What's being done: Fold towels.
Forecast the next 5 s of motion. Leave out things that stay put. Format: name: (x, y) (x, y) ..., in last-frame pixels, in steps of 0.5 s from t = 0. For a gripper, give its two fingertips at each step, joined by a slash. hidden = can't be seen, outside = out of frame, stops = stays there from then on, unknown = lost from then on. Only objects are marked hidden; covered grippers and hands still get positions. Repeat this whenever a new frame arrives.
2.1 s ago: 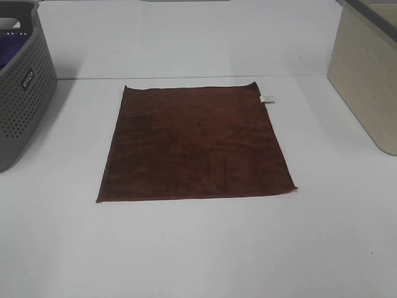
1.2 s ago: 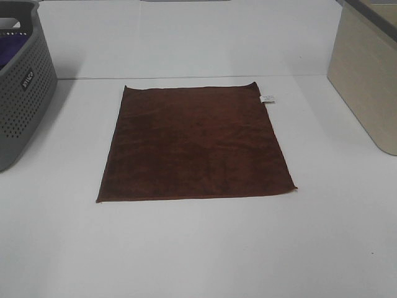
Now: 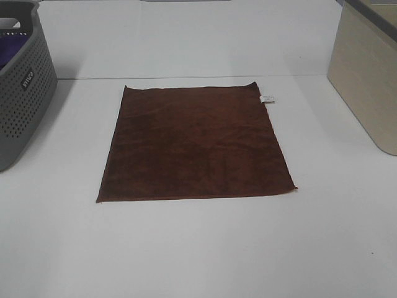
left gripper: outside outside outside outside outside outside (72, 128)/(38, 153) (99, 136)/(71, 161) (105, 149)/(75, 172) (109, 160)/(77, 181) (131, 164)/(102, 185)
right gripper: outside outside outside outside outside outside (339, 135)/(383, 151) (302, 133)/(338, 150) (292, 145)/(322, 165) (296, 156)/(323, 178) (279, 159)/(305, 178)

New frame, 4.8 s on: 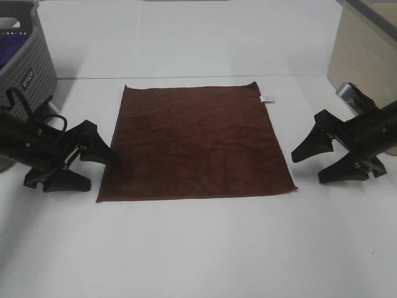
brown towel: (195, 145) (197, 144) (196, 140) (194, 163) (192, 155) (191, 145) (190, 141) stops
left gripper: (120, 162)/(90, 185) (148, 166)/(119, 186) (134, 179)/(128, 184) (117, 212)/(113, 217) (119, 170)/(115, 174) (123, 131)/(120, 135) (127, 118)/(124, 121) (128, 125)/(123, 130) (135, 120)/(100, 129) (134, 122)/(110, 130) (132, 126)/(124, 130)
right gripper: (293, 157)/(319, 178) (258, 162)/(282, 178) (266, 174)/(272, 178) (278, 199)/(281, 202) (275, 156)/(278, 160) (264, 118)/(267, 122) (253, 113)/(256, 116) (251, 121)/(260, 128) (250, 112)/(278, 126) (257, 114)/(290, 128) (267, 118)/(302, 130)

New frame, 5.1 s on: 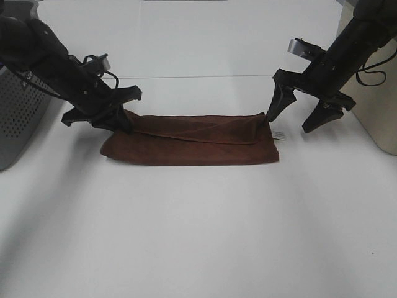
brown towel: (192, 140) (196, 138) (201, 135) (205, 133) stops
left gripper: (131, 127)/(128, 130) (168, 119)/(155, 126) (204, 111)/(181, 121) (236, 102)/(204, 114) (207, 76)/(166, 87) (164, 80)/(124, 89) (163, 85)/(123, 93) (140, 58)/(95, 62) outside outside outside
right gripper: (269, 119)/(305, 130) (269, 119)/(305, 130) (269, 119)/(305, 130) (267, 117)/(302, 129) (237, 95)/(266, 118) (195, 87)/(219, 111) (217, 107)/(240, 127) (243, 85)/(274, 99) (290, 95)/(326, 102) (348, 141)/(379, 148) outside

